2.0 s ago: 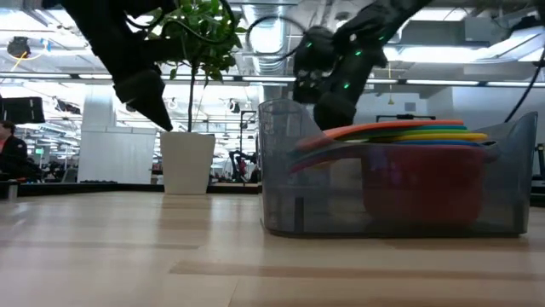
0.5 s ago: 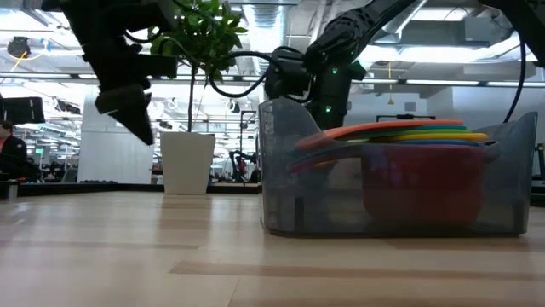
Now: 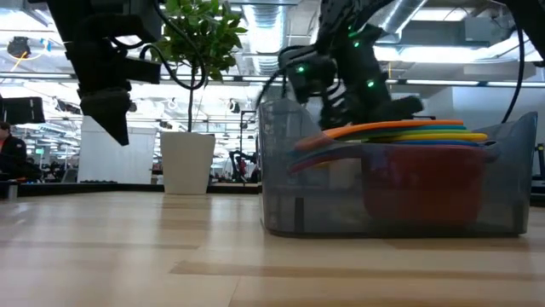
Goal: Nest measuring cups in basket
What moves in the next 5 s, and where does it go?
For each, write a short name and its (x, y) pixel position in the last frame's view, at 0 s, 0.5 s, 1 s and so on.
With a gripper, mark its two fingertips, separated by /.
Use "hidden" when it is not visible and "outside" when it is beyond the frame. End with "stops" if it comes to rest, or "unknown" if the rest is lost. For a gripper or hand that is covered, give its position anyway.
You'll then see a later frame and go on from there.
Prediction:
purple measuring cup: hidden (402, 125) (395, 72) (368, 66) (388, 70) (404, 89) (412, 118) (415, 126) (430, 123) (449, 125) (450, 135)
orange measuring cup: (399, 147) (399, 147) (399, 147) (399, 147) (399, 147) (399, 147) (403, 147) (411, 148) (427, 146) (448, 143) (448, 144)
teal measuring cup: (400, 153) (400, 153) (400, 153) (400, 153) (400, 153) (400, 153) (404, 154) (412, 155) (428, 154) (448, 151) (448, 151)
green measuring cup: (403, 160) (403, 160) (403, 160) (403, 160) (403, 160) (403, 160) (406, 161) (413, 162) (430, 161) (450, 159) (450, 159)
yellow measuring cup: (414, 167) (414, 167) (414, 167) (414, 167) (414, 167) (414, 167) (417, 168) (424, 169) (442, 168) (463, 166) (463, 166)
blue measuring cup: (408, 176) (408, 176) (408, 176) (408, 176) (408, 176) (408, 176) (411, 176) (417, 177) (435, 176) (456, 175) (456, 175)
large red measuring cup: (414, 183) (414, 183) (414, 183) (414, 183) (414, 183) (414, 183) (417, 184) (423, 184) (441, 184) (462, 184) (462, 184)
translucent gray plastic basket: (397, 177) (397, 177) (397, 177) (397, 177) (397, 177) (397, 177) (397, 177) (397, 177) (409, 177) (427, 177) (427, 177)
robot's left gripper: (125, 141)/(125, 145) (130, 137)/(130, 142) (121, 149)/(120, 154) (121, 151)/(120, 156) (126, 151)/(126, 155) stops
robot's right gripper: (398, 177)/(398, 176) (418, 125)/(418, 125) (418, 73)/(418, 74) (395, 69)/(394, 69) (410, 72)/(409, 73) (409, 72)/(408, 73) (425, 122)/(425, 122) (432, 126)/(429, 128) (456, 125)/(445, 130) (469, 100)/(453, 116) (443, 94)/(435, 100)

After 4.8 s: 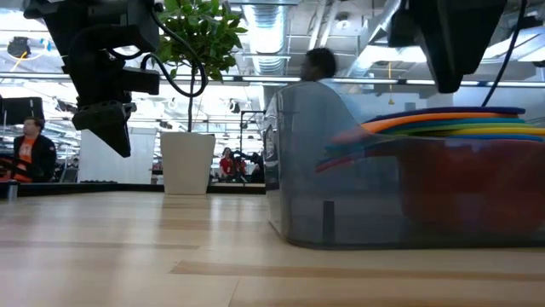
robot's right gripper: (466, 72)/(450, 91) (401, 108)/(403, 106) (383, 135)/(383, 134) (391, 132)/(389, 133) (378, 118)/(374, 123) (347, 35)/(342, 49) outside/(403, 17) outside outside/(376, 4) (439, 62)/(433, 69) (441, 80)/(434, 86)

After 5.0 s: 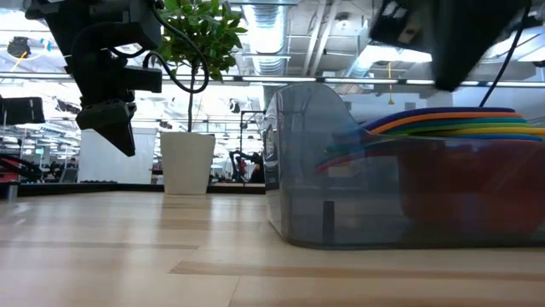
robot's right gripper: (441, 80)/(434, 86) (408, 89)/(405, 93) (448, 88)/(445, 91) (376, 133)/(375, 134) (341, 136)/(341, 136) (361, 82)/(360, 84) (417, 124)/(417, 124) (407, 136)/(407, 136) (401, 138)/(401, 138) (400, 138)/(400, 138) (390, 138)/(390, 138)

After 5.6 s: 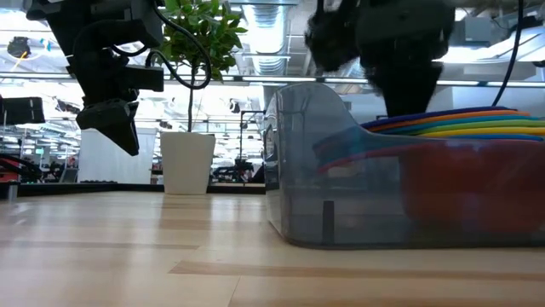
purple measuring cup: (436, 136) (453, 136) (467, 133) (479, 130) (487, 128) (494, 126) (493, 128) (492, 130) (492, 130) (513, 125) (513, 125)
orange measuring cup: (443, 143) (458, 142) (471, 140) (482, 138) (490, 136) (497, 134) (497, 136) (496, 137) (496, 138) (515, 134) (515, 134)
teal measuring cup: (449, 150) (462, 149) (474, 148) (485, 146) (493, 144) (500, 143) (499, 144) (498, 145) (498, 146) (517, 142) (517, 142)
green measuring cup: (454, 158) (465, 157) (477, 156) (487, 154) (496, 153) (502, 151) (502, 153) (501, 154) (501, 154) (519, 151) (519, 151)
yellow measuring cup: (466, 165) (474, 165) (482, 164) (490, 163) (498, 162) (504, 161) (503, 162) (502, 162) (502, 163) (519, 160) (519, 160)
blue measuring cup: (458, 175) (468, 174) (480, 173) (490, 173) (499, 171) (506, 171) (505, 171) (504, 172) (504, 172) (522, 171) (522, 171)
large red measuring cup: (464, 184) (473, 184) (484, 184) (493, 184) (502, 183) (508, 183) (508, 183) (508, 183) (508, 183) (525, 183) (525, 183)
translucent gray plastic basket: (427, 177) (432, 176) (438, 175) (444, 173) (450, 172) (455, 171) (458, 173) (462, 174) (463, 175) (477, 172) (477, 172)
robot's left gripper: (137, 151)/(135, 155) (138, 150)/(137, 155) (139, 150)/(137, 155) (139, 150)/(137, 155) (184, 108)/(178, 102) (141, 35)/(123, 16) (285, 89)/(280, 84) (318, 129)/(321, 136) (305, 125)/(308, 135) (324, 109)/(326, 114) (415, 23)/(430, 2)
robot's right gripper: (403, 149)/(403, 149) (402, 179)/(401, 179) (382, 178)/(381, 178) (373, 169)/(372, 170) (369, 169)/(368, 170) (364, 169)/(363, 171) (360, 169)/(359, 171) (361, 166)/(359, 168) (373, 164)/(371, 166) (387, 164)/(386, 166) (381, 164)/(380, 166)

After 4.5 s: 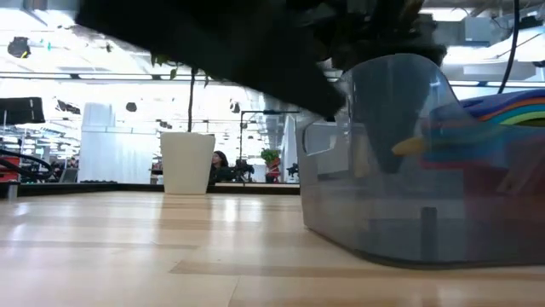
purple measuring cup: (513, 125) (513, 125) (513, 125) (515, 127) (518, 128) (518, 128) (518, 128) (501, 127) (383, 137) (313, 145) (303, 146)
orange measuring cup: (515, 134) (515, 134) (515, 134) (518, 135) (520, 136) (520, 136) (520, 136) (503, 135) (385, 144) (316, 150) (306, 151)
teal measuring cup: (517, 142) (517, 142) (517, 142) (519, 143) (522, 144) (522, 144) (522, 144) (506, 143) (387, 151) (318, 155) (308, 156)
green measuring cup: (519, 151) (519, 151) (519, 151) (522, 152) (524, 153) (524, 153) (524, 153) (507, 152) (388, 158) (321, 162) (311, 162)
yellow measuring cup: (519, 160) (519, 160) (519, 160) (522, 161) (525, 161) (525, 161) (525, 161) (510, 160) (391, 165) (324, 168) (314, 168)
blue measuring cup: (522, 171) (522, 171) (522, 171) (524, 171) (526, 171) (526, 171) (526, 171) (511, 171) (394, 173) (327, 175) (318, 175)
large red measuring cup: (525, 183) (525, 183) (525, 183) (527, 183) (529, 183) (529, 183) (529, 183) (515, 183) (402, 183) (336, 182) (327, 182)
translucent gray plastic basket: (477, 172) (477, 172) (477, 172) (479, 173) (481, 173) (481, 173) (481, 173) (465, 173) (357, 175) (298, 176) (290, 176)
robot's left gripper: (324, 109)/(326, 114) (415, 23)/(430, 2) (386, 91)/(390, 92) (351, 110)/(352, 114) outside (182, 85)/(175, 90) (220, 137)/(215, 143) (282, 149)/(280, 154) (223, 181)/(220, 187) (175, 177)/(172, 183) (149, 103)/(147, 106)
robot's right gripper: (387, 164)/(386, 166) (381, 164)/(380, 166) (401, 161)/(399, 164) (459, 143)/(456, 147) (412, 152)/(409, 156) outside outside outside (458, 192)/(458, 192) (388, 186)/(388, 186) (390, 181)/(390, 181)

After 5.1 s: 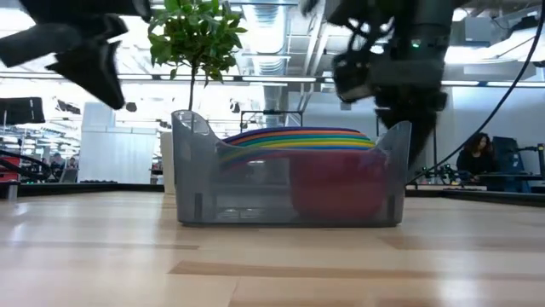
purple measuring cup: (303, 146) (303, 146) (303, 146) (293, 143) (284, 142) (265, 141) (257, 140) stops
orange measuring cup: (306, 151) (306, 151) (305, 151) (295, 149) (286, 148) (268, 147) (261, 146) stops
teal measuring cup: (308, 156) (308, 156) (308, 156) (299, 155) (290, 154) (272, 153) (264, 153) stops
green measuring cup: (311, 162) (311, 162) (310, 162) (301, 161) (293, 161) (275, 160) (267, 159) stops
yellow measuring cup: (314, 168) (314, 168) (314, 168) (305, 167) (296, 167) (279, 167) (271, 166) stops
blue measuring cup: (318, 175) (318, 175) (317, 175) (309, 175) (300, 175) (283, 174) (276, 174) stops
large red measuring cup: (327, 182) (327, 182) (327, 182) (320, 182) (312, 182) (296, 182) (289, 182) stops
translucent gray plastic basket: (290, 176) (290, 176) (289, 176) (275, 176) (266, 176) (247, 176) (239, 176) stops
robot's left gripper: (130, 105)/(127, 108) (120, 69)/(119, 68) (123, 79)/(122, 78) (122, 84)/(121, 84) (122, 84)/(121, 84) (123, 84)/(122, 84) (123, 84)/(121, 84) (111, 89)/(108, 88) (114, 76)/(111, 75) outside (107, 18)/(100, 13)
robot's right gripper: (393, 179)/(393, 179) (382, 123)/(383, 123) (346, 166)/(346, 166) (355, 168)/(355, 168) (365, 164)/(365, 164) (377, 154)/(377, 155) (420, 100)/(417, 105) outside outside outside outside

